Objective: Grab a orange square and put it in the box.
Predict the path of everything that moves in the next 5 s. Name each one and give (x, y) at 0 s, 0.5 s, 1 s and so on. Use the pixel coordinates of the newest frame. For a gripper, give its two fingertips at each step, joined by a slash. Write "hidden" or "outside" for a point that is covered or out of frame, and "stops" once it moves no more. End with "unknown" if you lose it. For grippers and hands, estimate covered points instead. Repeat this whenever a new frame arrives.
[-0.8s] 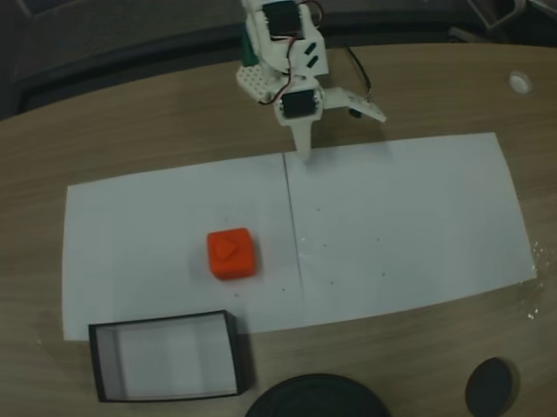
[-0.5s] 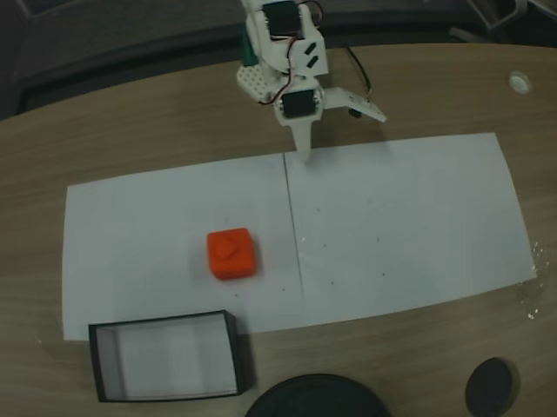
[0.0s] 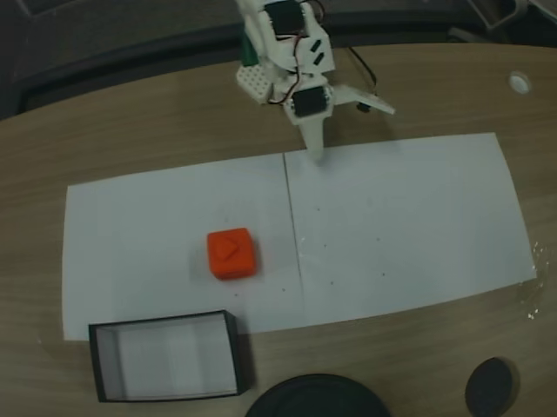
orange cube: (231, 254) (231, 254) (231, 254) (231, 254) (231, 254) (231, 254) (229, 262) (189, 320) (171, 345) (169, 350) (168, 351)
gripper: (320, 168)/(320, 168) (332, 172)/(332, 172) (266, 169)/(273, 172) (286, 174)/(288, 160) (259, 223)/(265, 185) (233, 254)/(241, 215) (230, 278)/(232, 260) (201, 331)/(206, 316) (157, 364)/(163, 348) (167, 362)/(175, 339) (132, 317)/(135, 313)

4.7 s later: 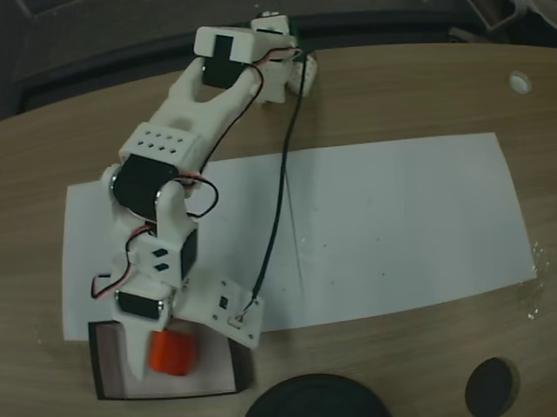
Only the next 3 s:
gripper: (157, 355)/(172, 319) (140, 254)/(140, 254) (300, 75)/(300, 75) (287, 18)/(287, 18) (293, 67)/(293, 67) (277, 189)/(277, 189) (282, 182)/(282, 182)

